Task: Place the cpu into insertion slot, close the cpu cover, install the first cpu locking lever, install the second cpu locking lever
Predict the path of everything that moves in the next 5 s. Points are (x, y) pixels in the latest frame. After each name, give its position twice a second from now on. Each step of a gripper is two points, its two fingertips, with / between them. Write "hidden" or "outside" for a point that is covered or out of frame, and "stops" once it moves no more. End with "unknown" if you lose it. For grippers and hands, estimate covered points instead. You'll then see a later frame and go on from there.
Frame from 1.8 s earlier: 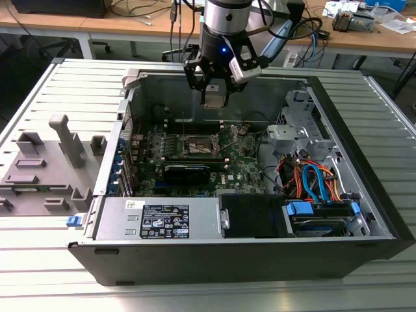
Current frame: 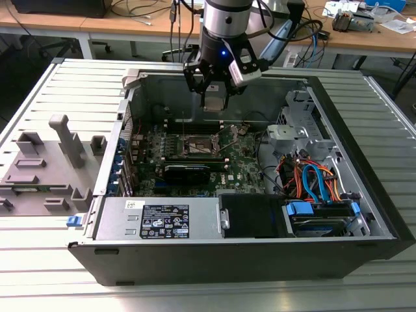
silver cpu chip: (214, 104) (214, 104) (214, 106) (213, 107) (213, 107) (213, 108) (213, 109) stops
gripper: (223, 107)/(204, 106) (223, 107)/(204, 106) (223, 109)/(203, 107) (223, 110)/(203, 109) (223, 111)/(203, 109) (223, 111)/(203, 110) (223, 112)/(203, 111) stops

